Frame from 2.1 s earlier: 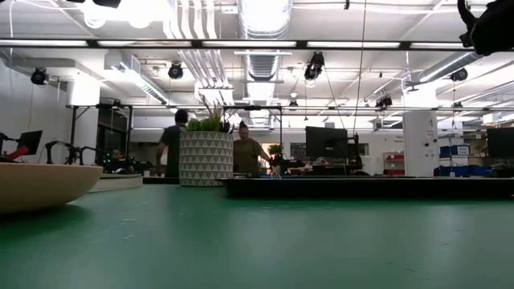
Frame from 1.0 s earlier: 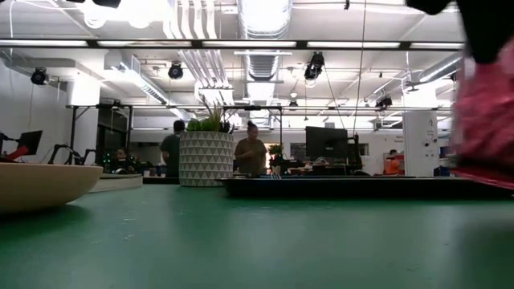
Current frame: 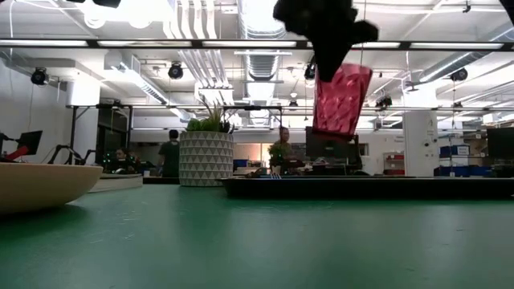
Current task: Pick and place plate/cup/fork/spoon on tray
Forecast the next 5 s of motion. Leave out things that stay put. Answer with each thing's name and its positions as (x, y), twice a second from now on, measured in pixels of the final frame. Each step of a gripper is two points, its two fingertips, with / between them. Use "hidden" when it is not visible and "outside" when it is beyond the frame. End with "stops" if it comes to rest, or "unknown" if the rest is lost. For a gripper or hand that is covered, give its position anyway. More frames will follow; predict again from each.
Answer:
red translucent cup: (341, 102) (350, 131) (369, 145) (379, 153) (377, 155) stops
left gripper: outside outside outside outside (149, 3)/(148, 0) (150, 3)/(148, 0) (150, 3)/(149, 0) (155, 19)/(153, 15) (138, 83)/(135, 70) outside outside
right gripper: (324, 81)/(329, 81) (335, 119)/(340, 119) (357, 136)/(361, 135) (368, 145)/(372, 144) (365, 147)/(369, 146) (361, 144)/(367, 143) (357, 142)/(365, 140) (339, 101)/(348, 101) (300, 56)/(307, 60) (269, 30)/(275, 41) (263, 39)/(268, 55)

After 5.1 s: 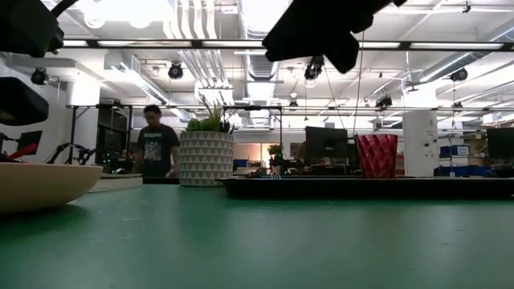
beige plate: (43, 186) (43, 186) (53, 188) (56, 189) (57, 189) (58, 188) (59, 188) (67, 179) (83, 158) (145, 82) (215, 95)
right gripper: (263, 43)/(267, 59) (271, 49)/(277, 69) (282, 39)/(288, 59) (229, 65)/(243, 83) (161, 101)/(184, 116) (106, 135)/(137, 148) (107, 158)/(133, 172) (117, 160)/(138, 176) (140, 132)/(157, 150) (231, 67)/(243, 83) (297, 84)/(307, 98)

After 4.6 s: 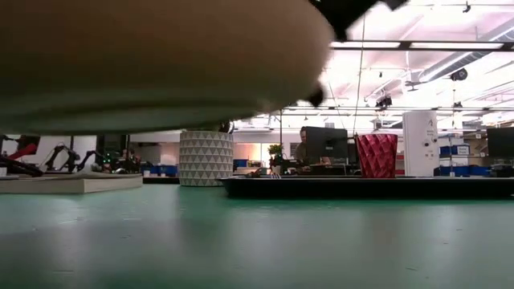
beige plate: (159, 64) (230, 103) (300, 141) (357, 172) stops
left gripper: outside outside outside outside outside outside outside outside (120, 47)/(119, 43) (119, 50)/(117, 45) (118, 58)/(116, 54)
right gripper: (253, 52)/(263, 68) (308, 92)/(317, 106) (364, 132)/(371, 143) (408, 164)/(415, 173) (407, 163)/(416, 171) (387, 140)/(397, 147) (323, 74)/(329, 79) (324, 45)/(327, 51) (341, 26)/(342, 32) (371, 19)/(371, 25) (393, 24)/(393, 29)

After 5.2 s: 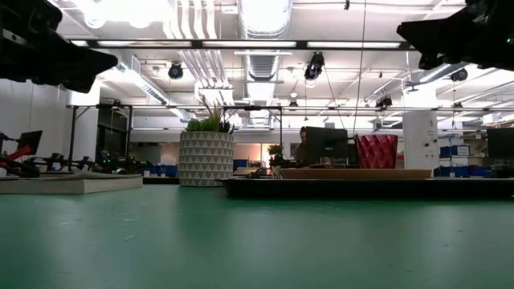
left gripper: (117, 63)/(116, 58) (119, 79)/(118, 75) (119, 91)/(119, 86) (120, 99)/(120, 94) (120, 105)/(120, 100) stops

